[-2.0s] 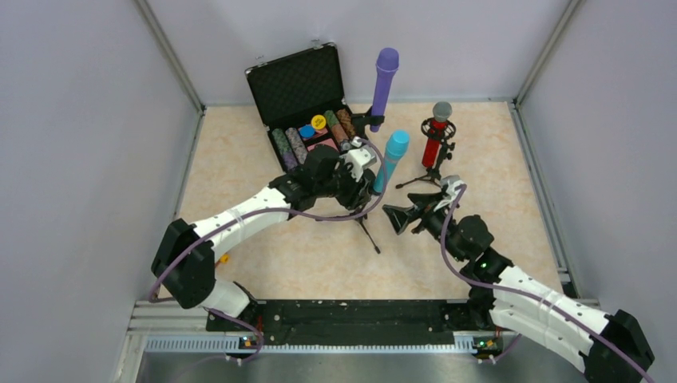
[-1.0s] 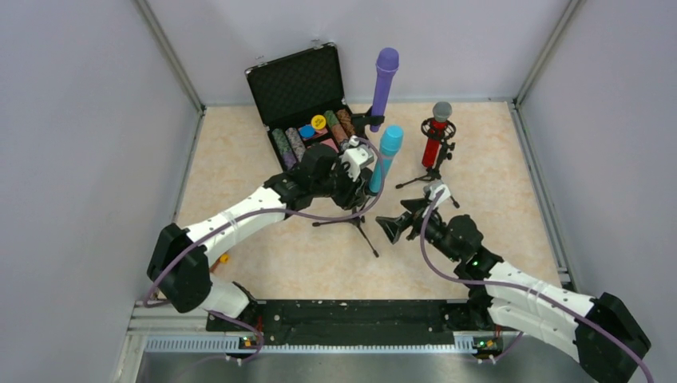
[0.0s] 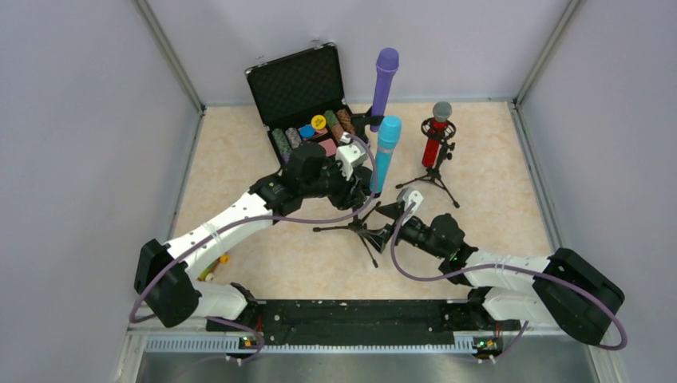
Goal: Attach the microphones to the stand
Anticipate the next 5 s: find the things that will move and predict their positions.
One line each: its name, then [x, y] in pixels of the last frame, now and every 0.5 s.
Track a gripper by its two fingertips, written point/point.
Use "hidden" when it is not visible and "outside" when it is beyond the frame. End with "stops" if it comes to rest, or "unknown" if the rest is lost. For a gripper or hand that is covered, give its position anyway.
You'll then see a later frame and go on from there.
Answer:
blue microphone: [385, 152] [386, 152] [386, 152] [384, 147] [372, 143] [369, 143] [375, 160] [353, 133] [354, 126] [370, 143] [354, 134]
black tripod microphone stand: [355, 222] [357, 223] [359, 223] [357, 221] [351, 223] [349, 225] [347, 232] [343, 225] [343, 220] [341, 219] [337, 207]
robot's left gripper: [360, 189]/[366, 198] [362, 189]/[368, 198] [364, 191]/[370, 200] [362, 187]/[369, 196] [349, 185]/[359, 192] [349, 186]/[359, 193] [351, 195]/[359, 206] [336, 179]/[347, 186] [343, 174]/[353, 182] [345, 179]/[354, 191] [333, 167]/[343, 179]
robot's right gripper: [359, 230]/[374, 209] [355, 226]/[368, 210] [353, 221]/[360, 213] [352, 217]/[354, 216] [345, 219]/[347, 217] [346, 222]/[347, 220] [342, 229]/[343, 227] [340, 223]/[341, 221] [343, 225]/[345, 223] [338, 226]/[340, 224] [342, 236]/[364, 214]

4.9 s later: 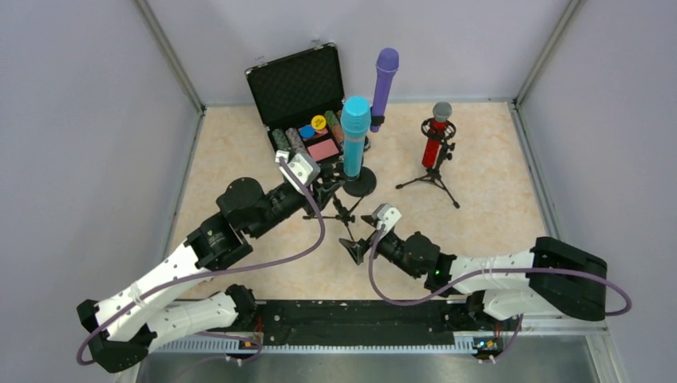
blue microphone: [354, 134] [353, 130] [311, 101] [307, 94] [305, 93] [310, 99] stops
black tripod microphone stand: [340, 207] [326, 207] [306, 200] stops
robot's left gripper: [334, 168]/[344, 179] [324, 165]/[335, 173] [292, 146]/[305, 150] [290, 143]/[303, 147] [290, 143]/[302, 146] [281, 137]/[309, 143] [279, 135]/[309, 142] [282, 172]/[310, 182] [258, 205]/[290, 207] [233, 199]/[265, 192] [222, 202]/[252, 193]
robot's right gripper: [340, 237]/[360, 216] [352, 237]/[375, 215] [357, 240]/[380, 220] [358, 240]/[382, 220] [359, 241]/[383, 221] [360, 242]/[384, 222] [361, 242]/[385, 222] [358, 236]/[380, 217] [383, 217]/[406, 206] [406, 205]/[434, 202] [426, 200]/[458, 198]

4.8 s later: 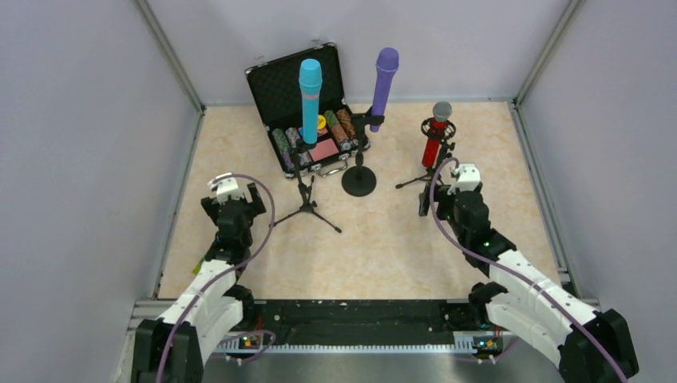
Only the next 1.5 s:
robot's left gripper: [223, 203]/[252, 193] [228, 195]/[257, 188] [232, 185]/[260, 181] [231, 184]/[260, 179]
robot's right gripper: [422, 194]/[453, 193] [436, 202]/[468, 200] [439, 184]/[470, 184] [445, 189]/[476, 188]

